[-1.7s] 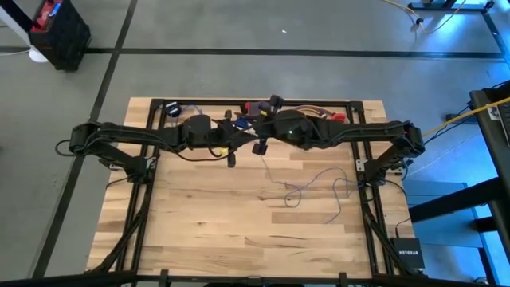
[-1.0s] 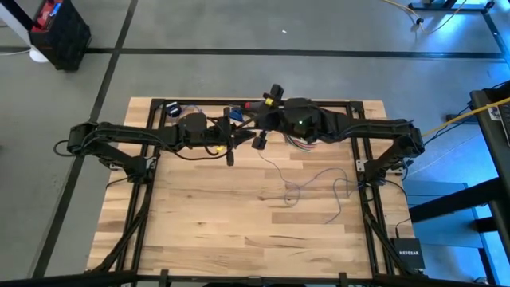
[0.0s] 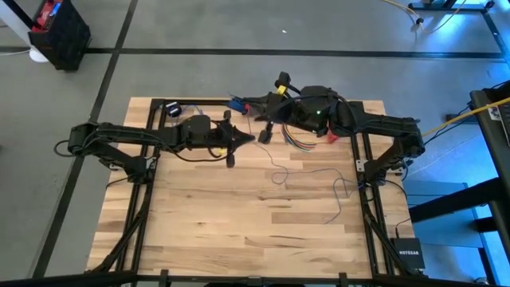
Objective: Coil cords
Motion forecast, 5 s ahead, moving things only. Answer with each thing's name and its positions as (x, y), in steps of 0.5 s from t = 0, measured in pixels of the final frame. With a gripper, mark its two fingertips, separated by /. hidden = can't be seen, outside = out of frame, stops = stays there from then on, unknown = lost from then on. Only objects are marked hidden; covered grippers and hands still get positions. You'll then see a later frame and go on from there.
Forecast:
blue wire spool: (237, 104) hidden hidden (256, 130) (236, 118) (229, 105) (237, 112) (244, 118) (267, 137) (280, 149) (252, 129)
robot's left gripper: (256, 142)/(256, 142) (243, 138)/(243, 138) (243, 138)/(243, 139) (252, 143)/(252, 143) (255, 138)/(255, 139) (256, 140)/(256, 140) (256, 140)/(256, 141) (249, 135)/(249, 135) (237, 134)/(237, 135) (243, 136)/(243, 137) (258, 140)/(258, 140)
robot's right gripper: (245, 98)/(245, 98) (263, 139)/(263, 139) (274, 141)/(274, 141) (259, 125)/(259, 125) (241, 112)/(241, 112) (238, 98)/(238, 97) (245, 84)/(245, 84) (250, 113)/(250, 113) (277, 133)/(277, 132) (275, 135)/(275, 135) (254, 126)/(254, 126)

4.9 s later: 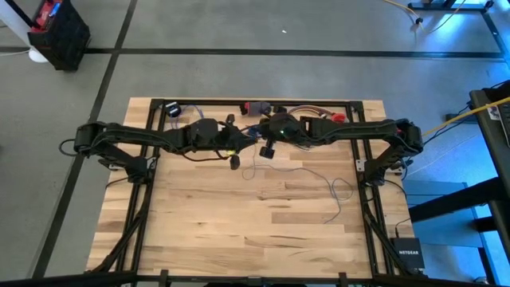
blue wire spool: (253, 132) (248, 119) (243, 107) (238, 94) (255, 117) (272, 139) (274, 145) (254, 126) (237, 111) (240, 106) (247, 94)
robot's left gripper: (257, 139)/(257, 140) (258, 138)/(258, 139) (258, 139)/(258, 139) (258, 139)/(258, 140) (244, 133)/(244, 133) (234, 133)/(235, 133) (244, 139)/(245, 140) (254, 141)/(254, 141) stops
robot's right gripper: (257, 128)/(257, 128) (245, 109)/(245, 108) (240, 99)/(240, 99) (247, 86)/(247, 86) (256, 118)/(256, 118) (272, 143)/(272, 143) (266, 133)/(266, 132) (248, 115)/(248, 115) (241, 104)/(241, 104) (245, 100)/(245, 100) (257, 84)/(257, 84)

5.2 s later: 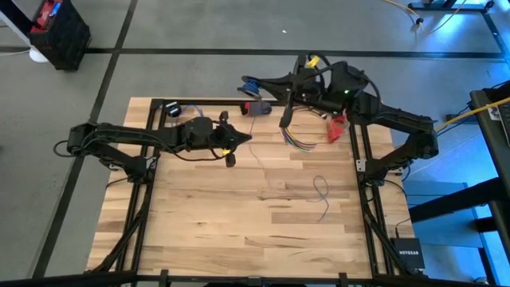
blue wire spool: (250, 88) (261, 107) (271, 126) (268, 133) (254, 132) (240, 130) (237, 130) (236, 131) (240, 130) (252, 127) (263, 123)
robot's left gripper: (252, 139)/(252, 139) (245, 135)/(245, 135) (229, 128)/(229, 128) (230, 125)/(231, 125) (239, 130)/(239, 130) (243, 141)/(243, 141) (241, 147)/(241, 147) (243, 145)/(243, 146) (245, 140)/(245, 140) (246, 140)/(246, 140) (243, 138)/(243, 138)
robot's right gripper: (261, 78)/(261, 77) (262, 94)/(262, 94) (277, 122)/(277, 121) (271, 132)/(271, 132) (254, 130)/(254, 130) (237, 124)/(237, 124) (238, 117)/(238, 117) (237, 119)/(237, 119) (234, 123)/(234, 123) (243, 101)/(243, 101) (266, 110)/(266, 110)

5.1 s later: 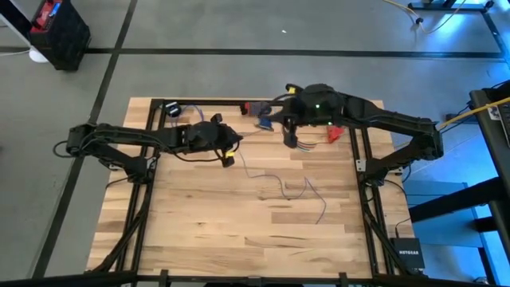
blue wire spool: (265, 123) (256, 124) (246, 125) (237, 122) (231, 103) (242, 108) (250, 120) (252, 133) stops
robot's left gripper: (241, 138)/(241, 138) (244, 134)/(244, 134) (251, 139)/(251, 140) (252, 138)/(252, 139) (251, 142)/(251, 142) (238, 150)/(238, 150) (244, 149)/(244, 149) (251, 154)/(251, 155) (254, 157)/(255, 163) (261, 156)/(262, 162) (261, 156)/(261, 156)
robot's right gripper: (270, 117)/(270, 117) (271, 139)/(271, 138) (250, 136)/(250, 136) (241, 118)/(241, 118) (237, 98)/(237, 98) (251, 102)/(252, 102) (255, 117)/(255, 117) (259, 130)/(259, 129) stops

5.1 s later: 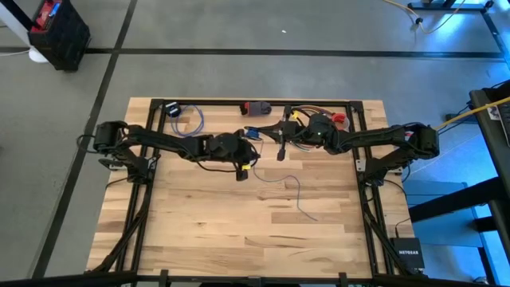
robot's left gripper: (260, 156)/(260, 156) (249, 149)/(249, 149) (230, 134)/(230, 134) (235, 132)/(235, 132) (255, 139)/(255, 139) (258, 138)/(258, 139) (257, 141)/(258, 147) (242, 151)/(244, 157) (249, 156)/(251, 162) (250, 154)/(251, 159) (249, 153)/(249, 153)

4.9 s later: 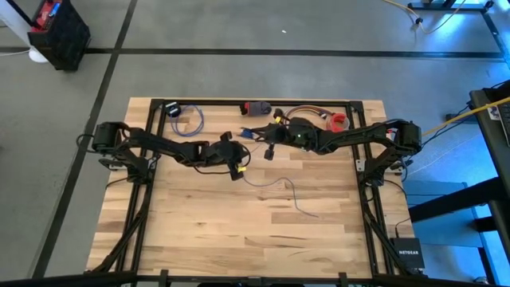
blue wire spool: (248, 134) (253, 135) (255, 140) (253, 140) (251, 133) (251, 131) (257, 127) stops
thin blue wire: (268, 183) (264, 183) (256, 181) (251, 178) (259, 178) (263, 176) (266, 174) stops
robot's left gripper: (249, 154)/(249, 154) (232, 153)/(232, 153) (225, 146)/(225, 147) (231, 139)/(231, 139) (253, 147)/(253, 147) (260, 150)/(260, 150) (255, 155)/(255, 155) (254, 155)/(254, 157) (252, 148)/(253, 156) (257, 152)/(258, 158) (260, 147)/(260, 154)
robot's right gripper: (252, 130)/(252, 130) (257, 131)/(257, 130) (261, 136)/(261, 135) (256, 136)/(256, 136) (255, 130)/(255, 129) (253, 128)/(253, 127) (262, 122)/(262, 122) stops

